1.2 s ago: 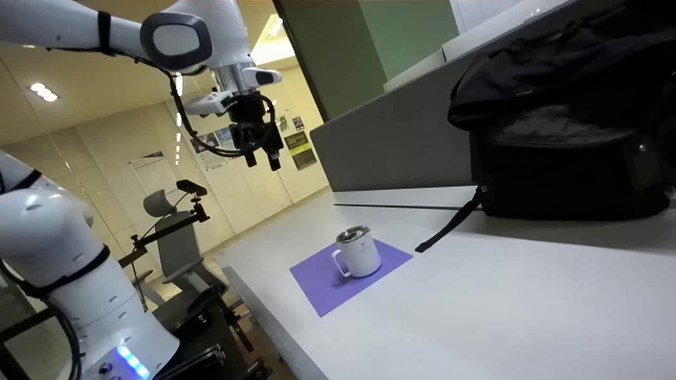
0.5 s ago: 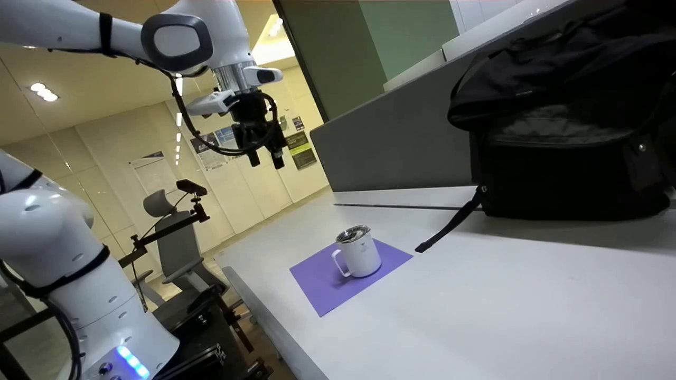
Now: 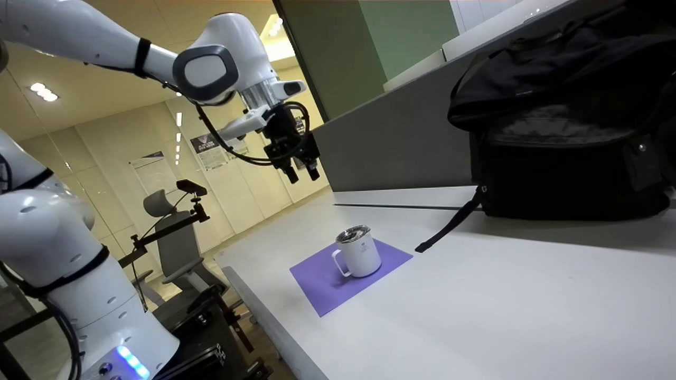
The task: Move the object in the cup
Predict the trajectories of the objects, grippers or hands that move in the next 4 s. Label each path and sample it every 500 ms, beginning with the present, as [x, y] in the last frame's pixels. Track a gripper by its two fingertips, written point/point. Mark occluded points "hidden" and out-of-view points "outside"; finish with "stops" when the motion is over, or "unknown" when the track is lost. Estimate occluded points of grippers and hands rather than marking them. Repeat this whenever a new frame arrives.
black robot gripper: [295, 183]/[316, 179] [327, 211]/[336, 209] [344, 218]/[348, 216] [351, 222]/[354, 220] [351, 226]/[354, 224] [350, 230]/[354, 229] [350, 235]/[353, 234] [353, 227]/[356, 225] [329, 192]/[338, 190]

